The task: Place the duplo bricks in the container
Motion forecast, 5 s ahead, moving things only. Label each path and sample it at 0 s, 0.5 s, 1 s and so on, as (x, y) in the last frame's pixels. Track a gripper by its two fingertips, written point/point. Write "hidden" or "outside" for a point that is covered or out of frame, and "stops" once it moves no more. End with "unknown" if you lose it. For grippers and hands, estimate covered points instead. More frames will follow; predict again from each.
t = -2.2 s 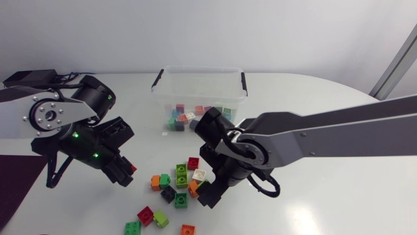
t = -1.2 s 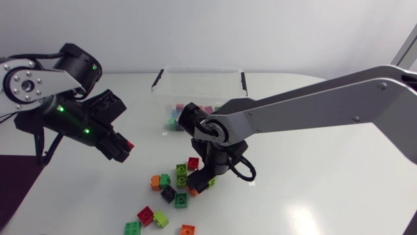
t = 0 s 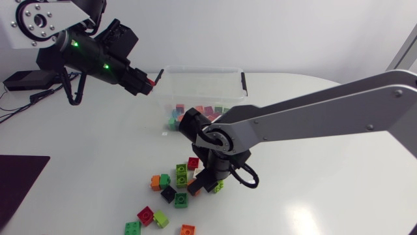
red duplo brick: (149, 84) (173, 78) (173, 115) stops
lime green duplo brick: (217, 185) (236, 157) (231, 117) (225, 88) (222, 90) (224, 102) (225, 114) (225, 119) (225, 119) hidden hidden
orange duplo brick: (156, 183) (156, 183) (156, 183) (156, 183) (156, 183) (156, 183) (156, 183) (156, 183) (151, 181) (146, 169) (146, 137)
robot's left gripper: (144, 87)/(152, 92) (166, 81)/(174, 85) (161, 70)/(181, 79) (136, 84)/(158, 103) (139, 137)/(151, 164) (147, 158)/(152, 187) (153, 164)/(153, 192) (158, 170)/(157, 195) (156, 184)/(155, 194) (145, 166)/(146, 176) (146, 135)/(150, 145)
robot's right gripper: (212, 187)/(220, 180) (230, 159)/(239, 154) (226, 115)/(236, 112) (217, 87)/(227, 85) (215, 82)/(225, 80) (214, 74)/(237, 70) (227, 91)/(254, 84) (226, 139)/(250, 126) (214, 166)/(235, 147) (209, 187)/(225, 165) (202, 184)/(214, 161)

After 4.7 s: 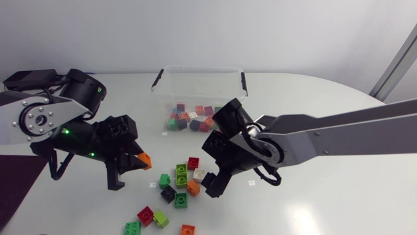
orange duplo brick: (144, 161) (149, 123) (156, 97) (162, 89) (169, 82) (174, 103) (181, 112) stops
white duplo brick: (199, 175) (199, 175) (199, 175) (198, 175) (197, 176) (206, 151) (210, 120) (206, 89) hidden (202, 115) (202, 115)
robot's left gripper: (144, 159)/(146, 169) (148, 120)/(152, 129) (154, 92)/(160, 99) (161, 83)/(168, 88) (164, 79)/(171, 84) (166, 76)/(179, 83) (153, 73)/(172, 89) (150, 124)/(159, 150) (154, 152)/(156, 180) (158, 168)/(155, 196) (165, 168)/(161, 196)
robot's right gripper: (204, 186)/(219, 164) (199, 180)/(211, 158) (201, 185)/(211, 163) (199, 186)/(205, 170) (201, 188)/(204, 178) (207, 166)/(211, 157) (213, 130)/(218, 123) (204, 91)/(212, 86) (203, 86)/(211, 83) (203, 84)/(222, 76) (207, 88)/(230, 78)

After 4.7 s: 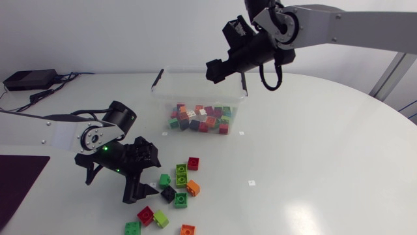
green duplo brick: (165, 181) (165, 180) (166, 179) (163, 168) (156, 142) (151, 108) (144, 82) (163, 77) (175, 90) (184, 109) (186, 113)
red duplo brick: (193, 164) (193, 164) (193, 164) (193, 164) (193, 164) (193, 164) (192, 166) (201, 156) (213, 124) (224, 89) (224, 67)
robot's left gripper: (160, 169)/(157, 197) (166, 169)/(163, 195) (166, 178)/(165, 189) (163, 167)/(162, 177) (156, 142)/(158, 151) (150, 109)/(156, 116) (143, 84)/(150, 89) (162, 78)/(168, 82) (170, 79)/(183, 89) (157, 94)/(172, 113) (165, 137)/(171, 162)
robot's right gripper: (205, 81)/(226, 72) (205, 102)/(227, 90) (197, 157)/(213, 135) (196, 178)/(206, 155) (194, 181)/(200, 159) (191, 178)/(196, 159) (192, 177)/(194, 167) (202, 166)/(204, 157) (214, 129)/(217, 121) (223, 95)/(228, 89) (221, 68)/(228, 64)

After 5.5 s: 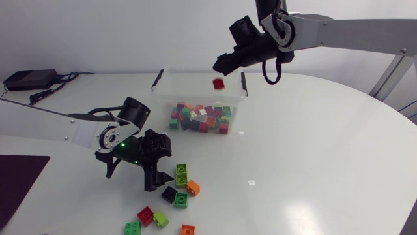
red duplo brick: (218, 84) (226, 125) (225, 125) (225, 125) hidden hidden hidden hidden hidden hidden hidden
lime green duplo brick: (181, 170) (182, 168) (182, 167) (178, 161) (165, 141) (159, 111) (160, 84) (167, 73) (171, 100) (174, 115) (176, 117)
orange duplo brick: (194, 189) (194, 189) (194, 189) (194, 189) (194, 189) (194, 189) hidden hidden (212, 129) (212, 116) (212, 95)
robot's left gripper: (171, 158)/(173, 184) (178, 156)/(179, 181) (183, 159)/(184, 178) (182, 164)/(182, 172) (164, 141)/(166, 149) (159, 110)/(163, 117) (158, 80)/(164, 85) (165, 70)/(171, 74) (171, 81)/(181, 86) (157, 85)/(174, 101) (146, 120)/(158, 144)
robot's right gripper: (212, 71)/(225, 65) (216, 77)/(235, 68) (206, 128)/(225, 110) (205, 169)/(223, 148) (197, 199)/(213, 177) (190, 198)/(206, 180) (192, 194)/(201, 184) (197, 194)/(202, 188) (209, 164)/(214, 159) (220, 100)/(226, 97) (213, 78)/(219, 76)

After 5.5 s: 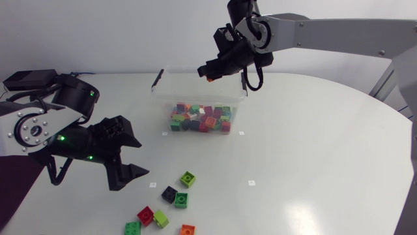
orange duplo brick: (211, 76) (211, 111) (215, 113) stops
white duplo brick: hidden hidden hidden hidden hidden hidden (141, 230) (147, 192) (153, 154) (159, 121) (160, 107)
orange duplo brick: (188, 231) (188, 231) (188, 231) (188, 231) (188, 231) (188, 231) (188, 231) (187, 231) (187, 232) (187, 229) (188, 215)
robot's left gripper: (142, 149)/(148, 177) (134, 180)/(131, 215) (113, 208)/outside outside outside outside (145, 233)/outside (162, 177)/(161, 188) (162, 140)/(165, 148) (159, 124)/(162, 131) (159, 123)/(162, 131)
robot's right gripper: (207, 79)/(213, 77) (202, 82)/(220, 76) (207, 79)/(230, 73) (214, 86)/(238, 79) (218, 95)/(242, 86) (208, 151)/(231, 131) (198, 221)/(213, 187) outside/(201, 207) outside/(196, 210) outside/(195, 213) outside/(194, 222)

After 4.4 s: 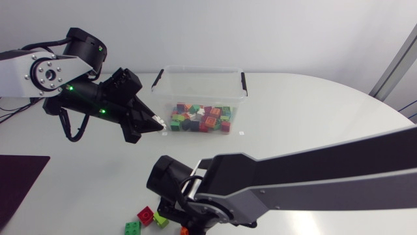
white duplo brick: (158, 123) (160, 110) (162, 97) (171, 86) (175, 118) stops
orange duplo brick: (187, 232) (188, 218) (189, 203) (201, 172) (216, 122) (216, 83) (213, 74) (212, 100) (210, 106) (210, 106) hidden
robot's left gripper: (159, 124)/(162, 131) (159, 123)/(162, 131) (161, 106)/(166, 113) (169, 84)/(175, 88) (166, 74)/(181, 82) (155, 82)/(175, 98) (151, 126)/(162, 151) (139, 170)/(139, 202) (134, 205)/outside (136, 211)/outside (137, 224)/outside
robot's right gripper: outside/(197, 213) outside/(194, 219) (188, 232)/(192, 219) (201, 184)/(206, 174) (211, 131)/(219, 124) (214, 89)/(222, 85) (211, 79)/(219, 76) (209, 82)/(222, 77) (206, 71)/(229, 63) (202, 99)/(227, 86) (193, 141)/(216, 121)

